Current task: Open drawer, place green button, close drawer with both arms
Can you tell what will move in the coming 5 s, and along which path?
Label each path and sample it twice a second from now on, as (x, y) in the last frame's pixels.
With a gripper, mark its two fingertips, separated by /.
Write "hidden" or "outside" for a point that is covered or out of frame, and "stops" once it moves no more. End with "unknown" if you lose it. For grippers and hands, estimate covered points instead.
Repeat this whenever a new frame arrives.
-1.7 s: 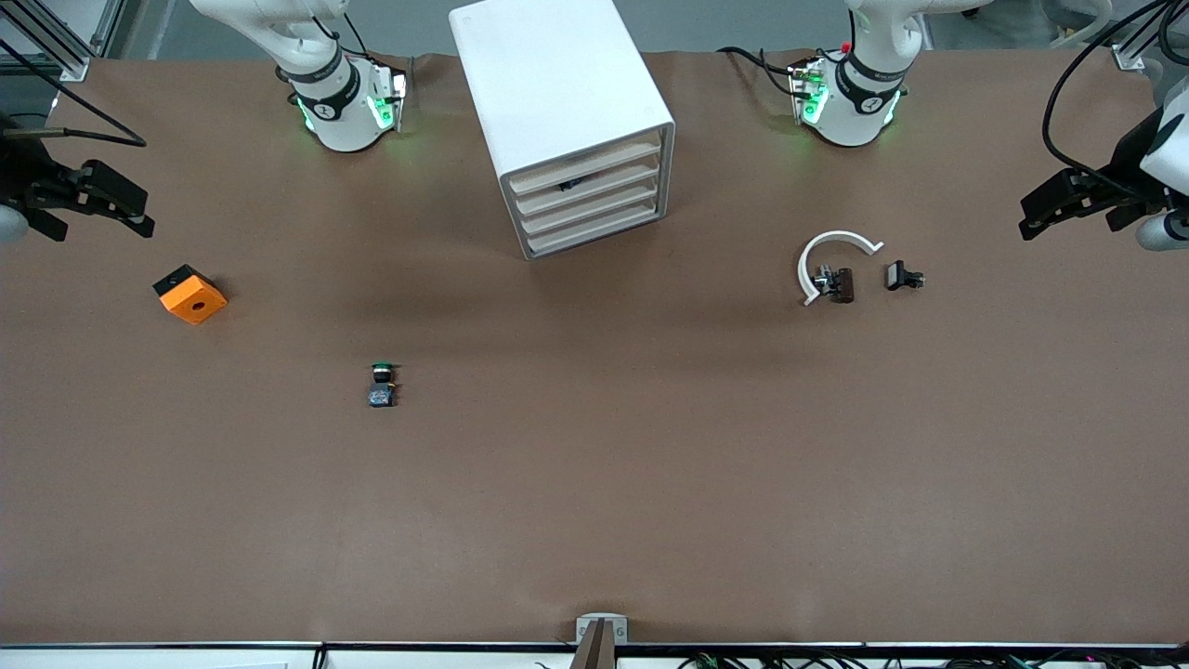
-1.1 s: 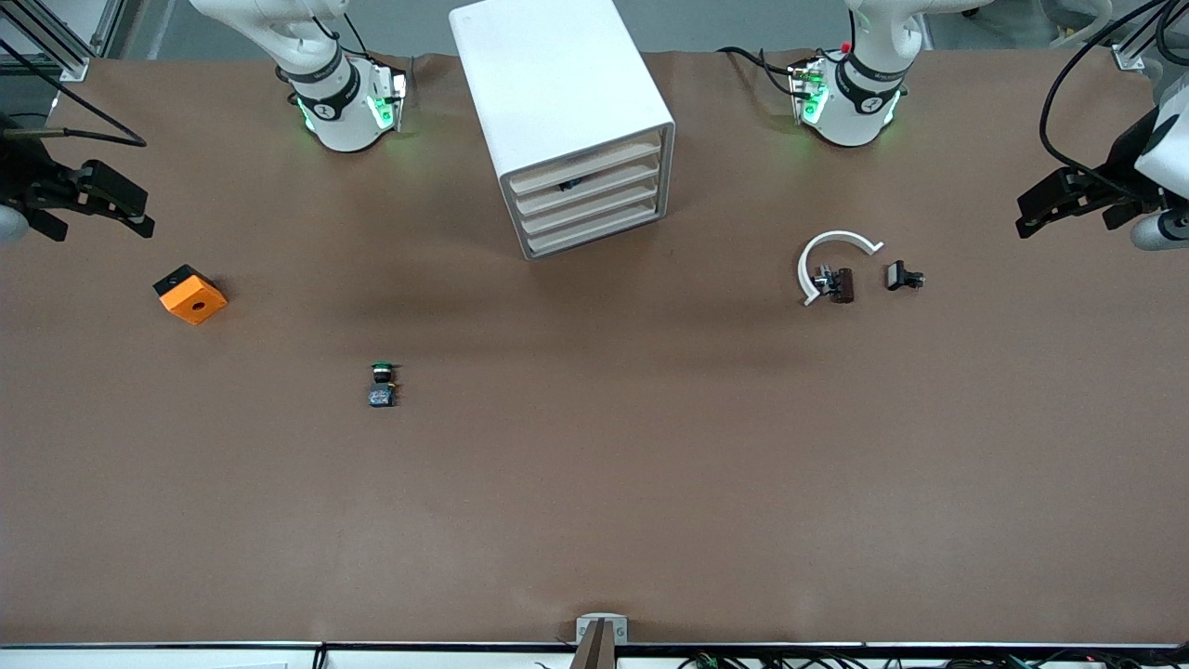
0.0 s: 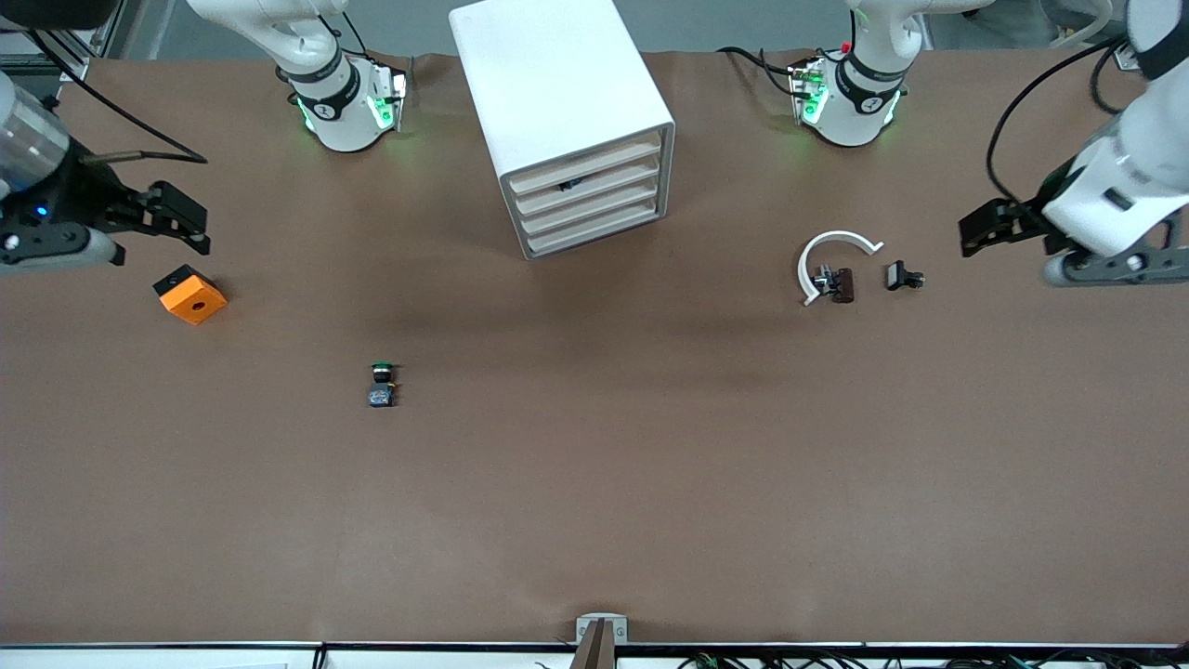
green push button: (383, 385) (383, 385) (383, 385) (383, 385) (383, 385) (383, 385) (383, 385) (379, 385) (384, 378) (426, 341) (450, 323)
robot's left gripper: (968, 250)/(1044, 247) (861, 296)/(929, 288) (811, 328)/(873, 314) (745, 333)/(796, 302) (688, 316)/(726, 275) (668, 318)/(685, 269) (651, 311)/(657, 262) (625, 293)/(626, 246) (612, 278)/(609, 234) (606, 258)/(599, 219) (599, 241)/(592, 208)
robot's right gripper: (125, 257)/(203, 248) (223, 322)/(291, 309) (294, 381)/(351, 369) (347, 401)/(397, 390) (350, 402)/(398, 392) (351, 400)/(399, 390) (367, 397)/(390, 393) (368, 398)/(389, 394) (357, 392)/(379, 388) (400, 346)/(424, 348) (442, 323)/(466, 328)

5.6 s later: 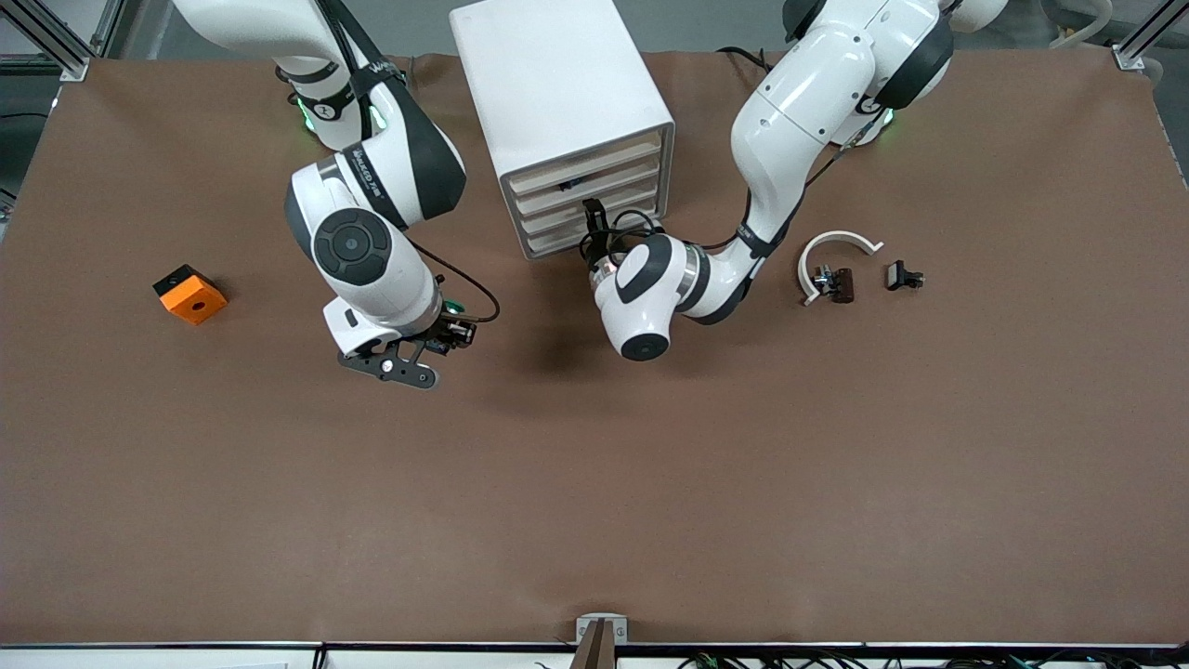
green push button: (450, 325) (454, 323) (457, 321) (468, 316) (539, 265) (586, 240) (601, 245) (600, 261) stops
white drawer: (583, 186) (587, 194) (590, 202) (595, 214) (602, 234) stops
robot's left gripper: (590, 223)/(585, 200) (586, 214)/(583, 200) (585, 212)/(584, 206) (604, 257)/(603, 251) (613, 287)/(611, 281) (639, 351)/(632, 314) (708, 402)/(704, 349) (768, 409)/(780, 350) (821, 402)/(847, 344) (852, 373)/(893, 323) (830, 367)/(875, 321)
robot's right gripper: (427, 335)/(451, 342) (429, 334)/(453, 341) (430, 334)/(454, 341) (442, 326)/(466, 333) (518, 267)/(539, 278) (562, 238)/(580, 253) (586, 239)/(602, 254) (584, 257)/(599, 273) (583, 261)/(597, 276) (578, 253)/(604, 281) (575, 245)/(609, 282)

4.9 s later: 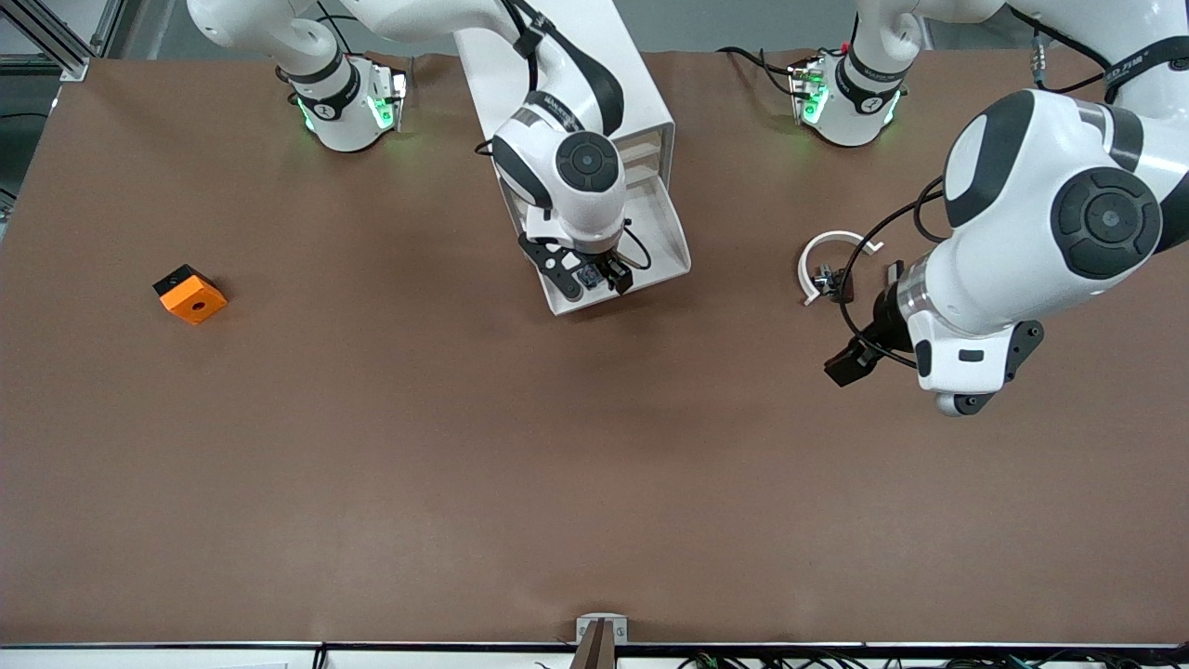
white drawer: (604, 240) (604, 240) (604, 240) (604, 240) (604, 240) (601, 231) (595, 215) (586, 192) stops
robot's left gripper: (831, 368)/(877, 321) (827, 366)/(873, 320) (754, 378)/(806, 345) (659, 364)/(710, 343) (611, 337)/(660, 323) (593, 323)/(640, 311) (563, 292)/(610, 282) (540, 259)/(586, 250) (539, 236)/(585, 228) (545, 236)/(590, 226) (590, 306)/(635, 288)
robot's right gripper: (577, 247)/(611, 284) (537, 222)/(577, 264) (429, 226)/(487, 254) (285, 262)/(353, 266) (170, 275)/(241, 270) (156, 249)/(227, 244) (107, 241)/(182, 233) (89, 225)/(168, 217) stops

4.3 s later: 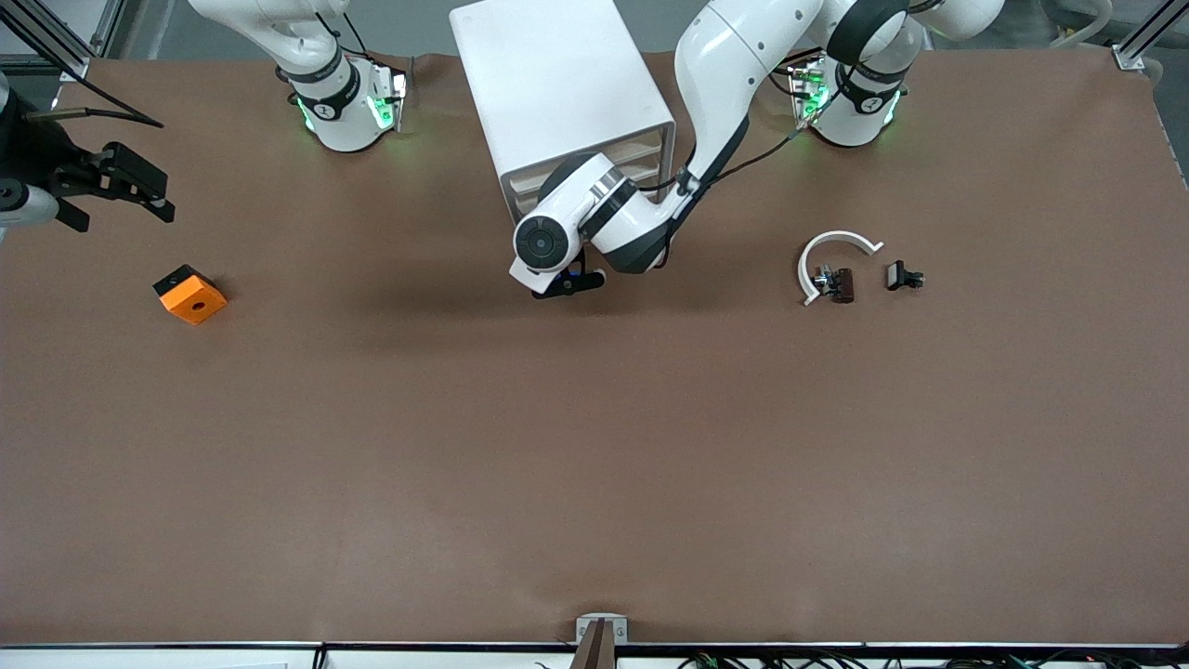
robot's left gripper: (541, 236)/(586, 226) (561, 262)/(605, 249) (622, 343)/(668, 324) (709, 398)/(762, 383) (805, 425)/(867, 418) (905, 404)/(976, 400) (954, 375)/(1030, 371) (967, 356)/(1040, 352) (972, 328)/(1048, 331) (972, 283)/(1051, 290) (958, 229)/(1040, 236)

